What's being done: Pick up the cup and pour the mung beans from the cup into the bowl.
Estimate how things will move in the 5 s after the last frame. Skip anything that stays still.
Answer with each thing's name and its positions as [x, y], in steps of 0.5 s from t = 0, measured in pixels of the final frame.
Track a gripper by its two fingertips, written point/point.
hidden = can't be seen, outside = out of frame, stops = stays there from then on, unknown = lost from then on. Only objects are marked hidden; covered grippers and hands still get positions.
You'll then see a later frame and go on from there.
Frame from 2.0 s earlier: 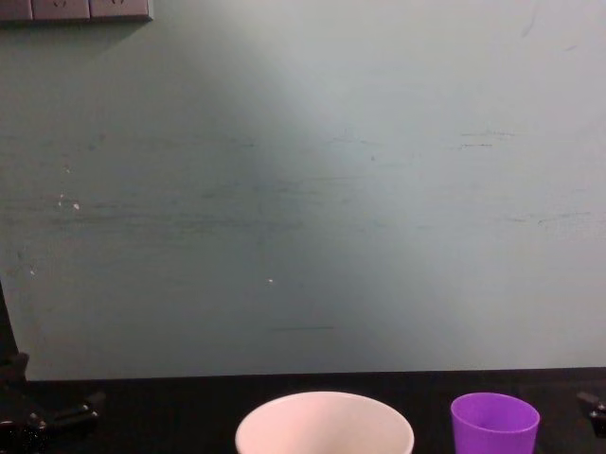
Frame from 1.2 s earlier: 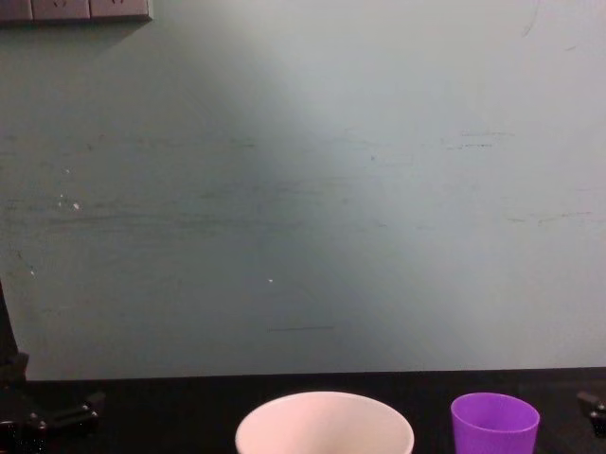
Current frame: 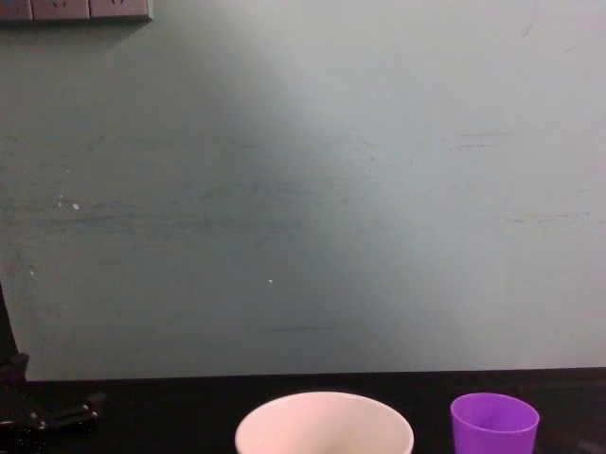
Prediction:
purple plastic cup: [493, 451] [493, 451] [493, 451] [493, 451] [493, 451] [494, 451] [494, 451] [504, 413] [493, 332] stops
robot's right gripper: outside outside/[588, 443] outside/[539, 426] outside/[513, 424] outside/[505, 422] [441, 451]/[503, 418] [449, 446]/[498, 422] [460, 406]/[505, 384] [446, 318]/[492, 299] stops

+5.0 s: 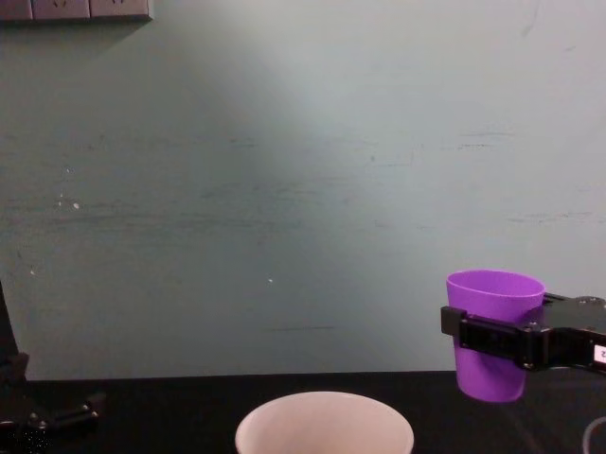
purple plastic cup: [494, 335] [494, 335] [494, 335] [494, 335] [494, 335] [494, 335] [492, 335] [490, 336] [484, 336] [454, 345] [414, 337]
robot's right gripper: [447, 321]/[492, 302] [447, 321]/[492, 302] [447, 321]/[492, 302] [447, 321]/[492, 302] [447, 321]/[492, 302] [447, 321]/[492, 302] [447, 321]/[492, 302] [447, 321]/[492, 302] [437, 328]/[482, 301] [413, 360]/[450, 307] [381, 365]/[400, 299]

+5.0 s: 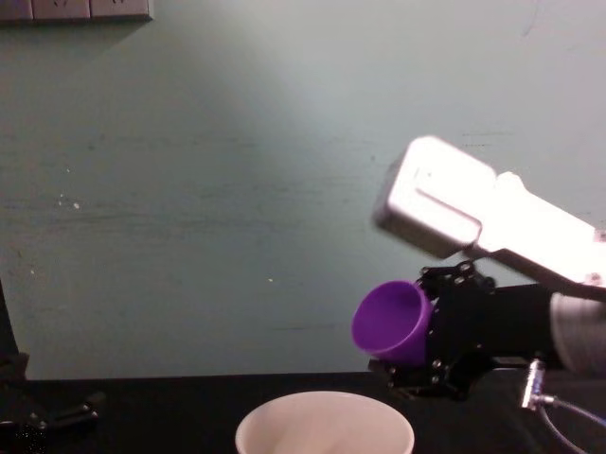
purple plastic cup: [414, 337] [390, 341] [380, 350] [378, 358] [375, 362] [370, 368] [366, 371] [363, 373] [361, 374] [358, 373] [356, 372]
robot's right gripper: [381, 365]/[400, 299] [368, 373]/[369, 303] [362, 389]/[352, 319] [362, 393]/[345, 324] [364, 394]/[343, 325] [364, 400]/[341, 332] [367, 411]/[341, 344] [362, 412]/[334, 346] [360, 411]/[330, 346] [357, 411]/[325, 347] [359, 409]/[322, 348]

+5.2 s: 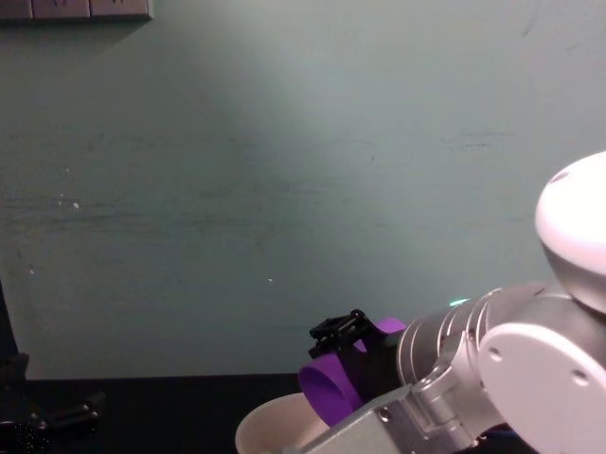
purple plastic cup: [355, 372] [353, 370] [356, 354] [369, 316] [385, 275] [401, 237] [412, 227] [416, 238] [440, 276] [461, 319] [466, 381]
robot's right gripper: [361, 409]/[322, 350] [361, 406]/[318, 349] [360, 404]/[318, 346] [357, 365]/[331, 299] [361, 301]/[370, 233] [366, 256]/[398, 202] [369, 230]/[412, 199] [368, 231]/[411, 200] [391, 245]/[433, 212] [421, 317]/[462, 291] [430, 386]/[471, 365]

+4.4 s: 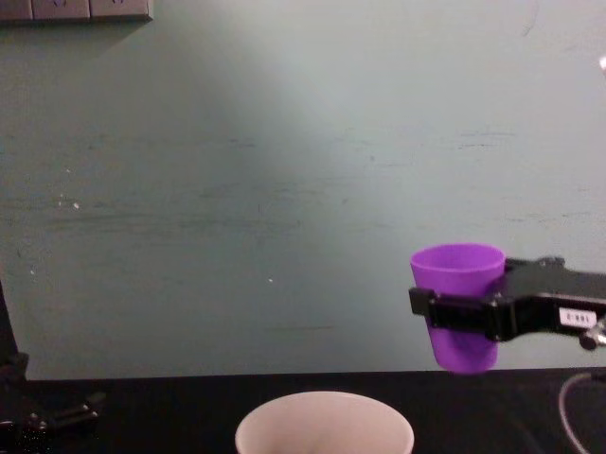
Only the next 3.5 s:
purple plastic cup: [460, 306] [465, 368] [470, 430] [473, 438] [476, 446] [479, 452] stops
robot's right gripper: [416, 300]/[457, 273] [432, 372]/[473, 351] [427, 425]/[467, 402] [428, 443]/[482, 409] [442, 353]/[499, 322] [540, 330]/[604, 310] [582, 409]/outside [583, 406]/outside

